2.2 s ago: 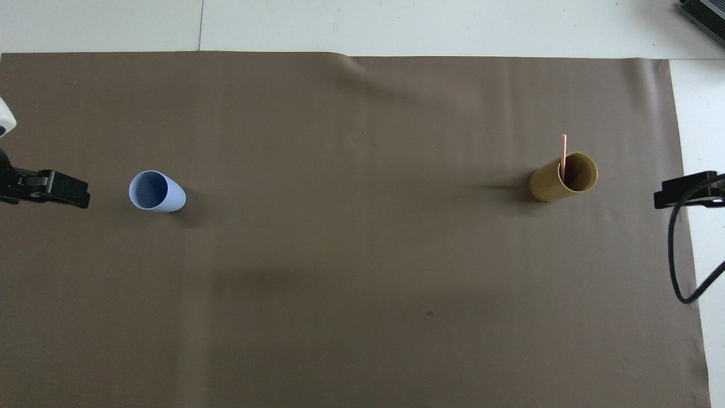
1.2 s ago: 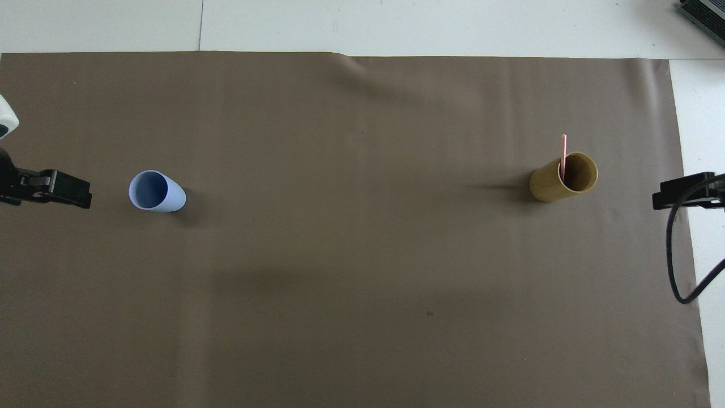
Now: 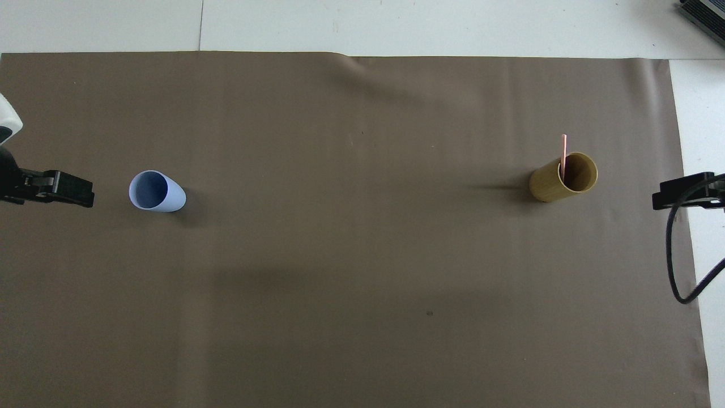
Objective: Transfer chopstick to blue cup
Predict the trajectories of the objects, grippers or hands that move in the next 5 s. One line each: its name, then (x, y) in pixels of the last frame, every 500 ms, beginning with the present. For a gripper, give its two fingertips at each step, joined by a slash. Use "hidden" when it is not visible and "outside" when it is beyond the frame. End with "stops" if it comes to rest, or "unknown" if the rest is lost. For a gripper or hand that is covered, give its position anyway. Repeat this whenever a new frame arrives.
blue cup: (156, 192) (156, 192) (156, 192) (156, 192) (156, 192) (160, 192) (200, 198) (285, 219) (362, 247) stops
robot's left gripper: (86, 197)/(20, 195) (94, 192)/(31, 190) (102, 179)/(43, 178) (123, 177)/(71, 176) (150, 182)/(105, 181) (144, 184)/(132, 183) (170, 192)/(167, 192) (276, 218)/(274, 218) (343, 244)/(340, 245) (352, 239)/(322, 241) (288, 243)/(237, 246)

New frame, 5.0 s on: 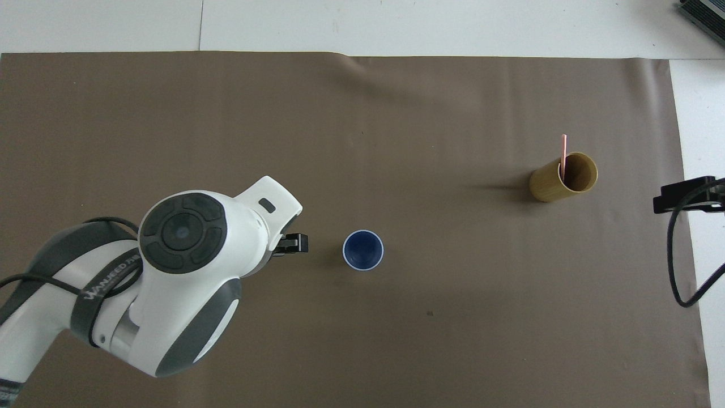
pink chopstick: (563, 161) (563, 161) (563, 161) (563, 161) (563, 161) (563, 161) (563, 161) (563, 161) (563, 161) (566, 160) (579, 154)
robot's left gripper: (292, 243)/(242, 246) (201, 224)/(146, 225) (88, 208)/(20, 203) (48, 197)/outside (43, 200)/outside (28, 207)/outside stops
robot's right gripper: outside/(659, 205) outside/(659, 205) outside/(659, 205) (717, 201)/(652, 204) (687, 163)/(632, 187) (627, 142)/(586, 177) (584, 129)/(551, 163) (576, 128)/(545, 160) (560, 140)/(552, 148) (564, 138)/(561, 141) (582, 122)/(578, 125)

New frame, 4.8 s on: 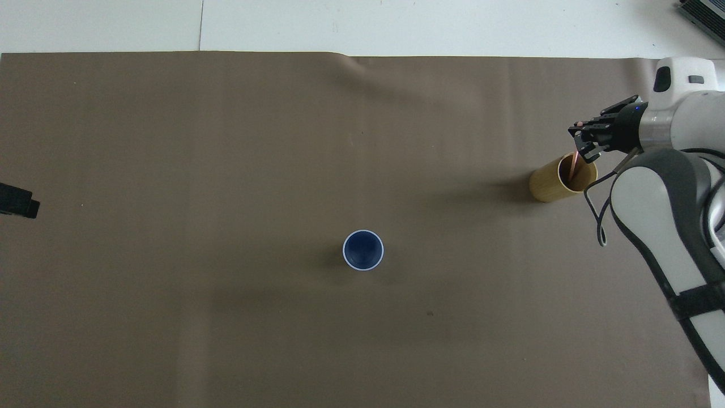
pink chopstick: (574, 158) (589, 146) (578, 145) (485, 170) (402, 201) (356, 217) (356, 224) (355, 229) stops
robot's right gripper: (576, 127)/(572, 130) (597, 118)/(594, 121) (588, 112)/(584, 115) (493, 135)/(488, 138) (402, 170)/(396, 172) (348, 187)/(344, 189) (350, 198)/(346, 200) (349, 211)/(340, 215) (392, 193)/(344, 212) (517, 150)/(459, 158) (626, 169)/(563, 171)

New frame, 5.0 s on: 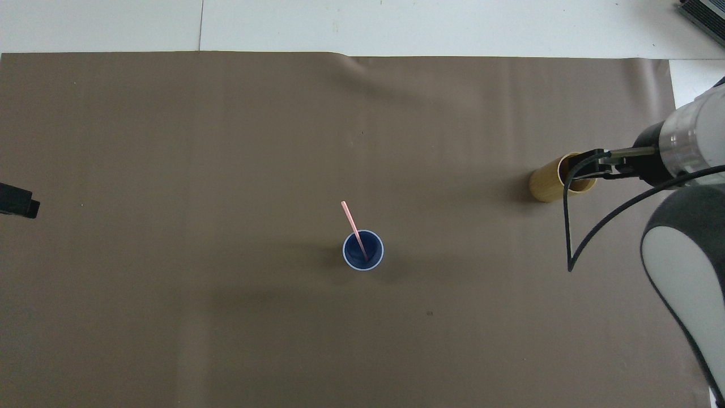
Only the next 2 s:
robot's right gripper: (636, 171)/(573, 172) (698, 189)/(637, 182) (708, 206)/(645, 199) (700, 205)/(636, 200) (702, 206)/(636, 203)

